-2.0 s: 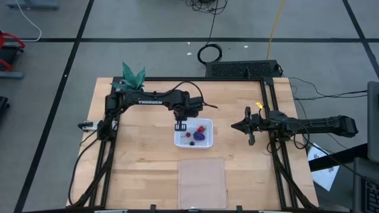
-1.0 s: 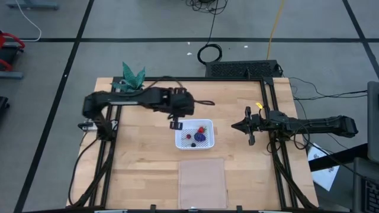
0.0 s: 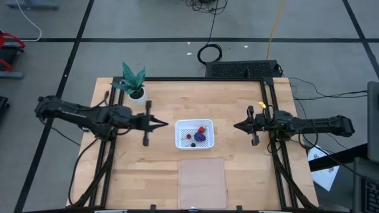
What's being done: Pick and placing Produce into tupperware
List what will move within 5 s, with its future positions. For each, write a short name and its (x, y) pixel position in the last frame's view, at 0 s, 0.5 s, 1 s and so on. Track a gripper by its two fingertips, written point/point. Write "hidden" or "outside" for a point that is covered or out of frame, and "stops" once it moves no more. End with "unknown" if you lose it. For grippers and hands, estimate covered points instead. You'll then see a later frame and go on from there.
robot's left gripper: (169, 124)/(169, 124) (154, 121)/(154, 121) (153, 120)/(153, 120) (148, 117)/(148, 117) (146, 127)/(146, 127) (148, 130)/(148, 130) (148, 131)/(148, 131) stops
robot's right gripper: (234, 126)/(234, 126) (235, 126)/(235, 126) (235, 126)/(235, 126) (236, 127)/(236, 127) (236, 127)/(236, 127) (238, 127)/(238, 127) (240, 127)/(240, 127) (240, 127)/(240, 127) (240, 129)/(240, 129) (240, 130)/(240, 130) (240, 133)/(240, 133)

